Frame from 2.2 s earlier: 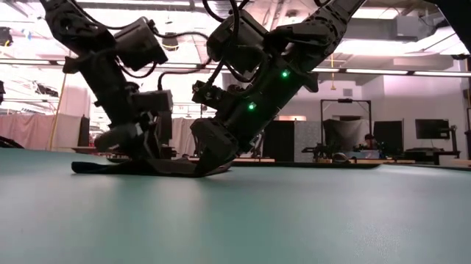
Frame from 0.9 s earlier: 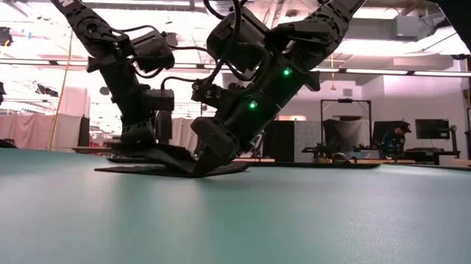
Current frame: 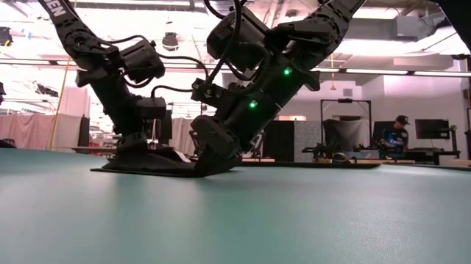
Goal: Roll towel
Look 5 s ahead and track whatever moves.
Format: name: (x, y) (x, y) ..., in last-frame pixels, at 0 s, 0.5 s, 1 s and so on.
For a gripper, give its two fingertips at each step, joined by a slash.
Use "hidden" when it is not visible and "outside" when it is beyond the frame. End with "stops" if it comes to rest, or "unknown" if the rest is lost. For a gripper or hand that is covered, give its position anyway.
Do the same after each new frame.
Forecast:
black towel: (160, 164) (158, 164) (158, 164) (158, 164) (158, 164) (157, 164) (153, 164) stops
robot's left gripper: (151, 153)/(151, 153) (143, 152)/(143, 155) (142, 123)/(144, 123) (110, 149)/(113, 151) (106, 159)/(109, 160) (113, 153)/(113, 153) (98, 159)/(98, 159) (94, 160)/(95, 160) (93, 152)/(98, 153) (138, 133)/(139, 130) (129, 154)/(129, 154)

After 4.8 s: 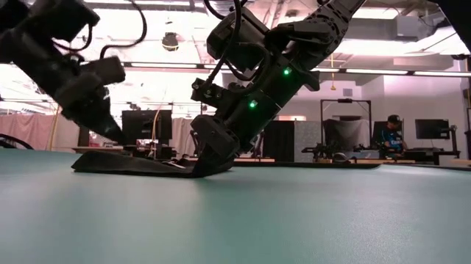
black towel: (150, 165) (152, 166) (155, 166) (154, 167) (148, 168) (142, 168) (129, 168) (119, 168) stops
robot's left gripper: (132, 142)/(132, 142) (123, 173)/(123, 173) (129, 175)/(129, 175) (130, 174)/(130, 174) (113, 183)/(113, 183) (127, 168)/(127, 168) (150, 145)/(150, 145) (160, 119)/(160, 119) (139, 124)/(139, 124) (132, 134)/(132, 134) (132, 134)/(132, 134)
robot's right gripper: (195, 178)/(196, 178) (197, 172)/(198, 171) (191, 147)/(193, 138) (209, 171)/(208, 160) (226, 154)/(225, 144) (216, 155)/(216, 150) (234, 171)/(236, 167) (182, 139)/(189, 140) (205, 160)/(199, 147) (215, 165)/(206, 151) (217, 166)/(208, 154)

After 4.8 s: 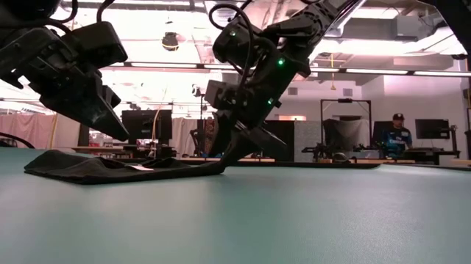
black towel: (118, 169) (118, 169) (118, 169) (119, 168) (122, 168) (126, 168) (128, 168) stops
robot's left gripper: (132, 134)/(132, 134) (131, 134)/(131, 134) (130, 134)/(130, 134) (130, 134)/(130, 134) (139, 114)/(139, 114) (113, 142)/(112, 142) (106, 120)/(98, 122) (36, 168)/(18, 170) (50, 180)/outside (70, 123)/(52, 128) (78, 179)/(59, 192)
robot's right gripper: (217, 166)/(208, 154) (216, 164)/(209, 155) (218, 169)/(212, 161) (217, 177)/(215, 173) (211, 145)/(211, 145) (217, 150)/(217, 150) (216, 148)/(216, 148) (215, 156)/(215, 156) stops

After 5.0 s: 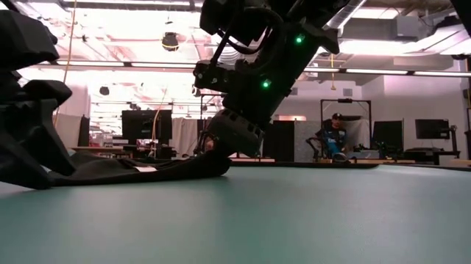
black towel: (132, 169) (132, 169) (137, 161) (152, 119) (158, 100) (208, 120) (228, 128) (225, 128) (225, 128) (225, 128) (218, 129)
robot's left gripper: (78, 179)/(59, 192) (53, 202)/(47, 207) (65, 151)/(65, 151) (105, 66)/(105, 66) (123, 35)/(123, 35) (156, 36)/(156, 36) (169, 79)/(169, 79) (169, 104)/(168, 106) (177, 122)/(177, 126) (188, 136)/(189, 137) (175, 108)/(175, 108)
robot's right gripper: (215, 158)/(215, 158) (215, 160)/(215, 159) (215, 149)/(215, 149) (204, 59)/(204, 59) (219, 46)/(219, 46) (232, 66)/(232, 66) (234, 67)/(234, 67) (231, 70)/(231, 70) (230, 72)/(230, 72) (230, 72)/(230, 72) (234, 87)/(234, 87)

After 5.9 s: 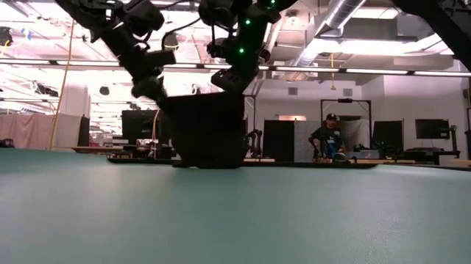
black towel: (206, 130) (196, 141) (189, 150) (190, 154) (190, 159) (191, 163) (190, 164) (190, 165) (191, 165) (191, 167) (195, 167)
robot's left gripper: (172, 106)/(172, 106) (150, 137)/(150, 137) (133, 136)/(133, 136) (116, 173)/(116, 173) (129, 159)/(129, 159) (136, 159)/(136, 159) (132, 167)/(132, 167) (135, 165)/(132, 167) (137, 140)/(134, 144) (144, 146)/(144, 146) (138, 175)/(138, 176)
robot's right gripper: (236, 95)/(236, 95) (240, 102)/(240, 102) (254, 131)/(254, 131) (253, 139)/(253, 139) (263, 160)/(263, 160) (256, 159)/(256, 159) (257, 176)/(257, 176) (254, 176)/(254, 176) (254, 176)/(254, 176) (254, 176)/(254, 176) (253, 172)/(255, 169)

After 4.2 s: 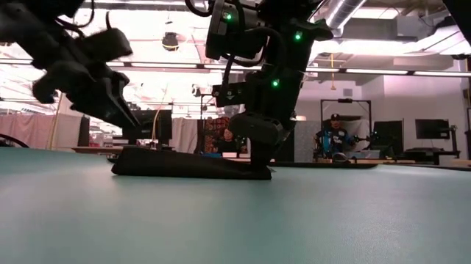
robot's left gripper: (142, 125)/(139, 126) (141, 164)/(141, 164) (137, 177)/(137, 177) (135, 179)/(135, 179) (134, 179)/(134, 180) (139, 169)/(139, 169) (133, 141)/(121, 147) (142, 164)/(126, 179) (139, 183)/(135, 188) (136, 181)/(136, 181) (137, 174)/(137, 174)
robot's right gripper: (254, 176)/(254, 176) (254, 176)/(254, 176) (253, 153)/(257, 149) (225, 128)/(226, 125) (237, 153)/(237, 153) (252, 178)/(252, 177) (253, 179)/(253, 179) (253, 181)/(253, 180) (253, 181)/(253, 181) (253, 169)/(253, 169) (251, 121)/(250, 118)

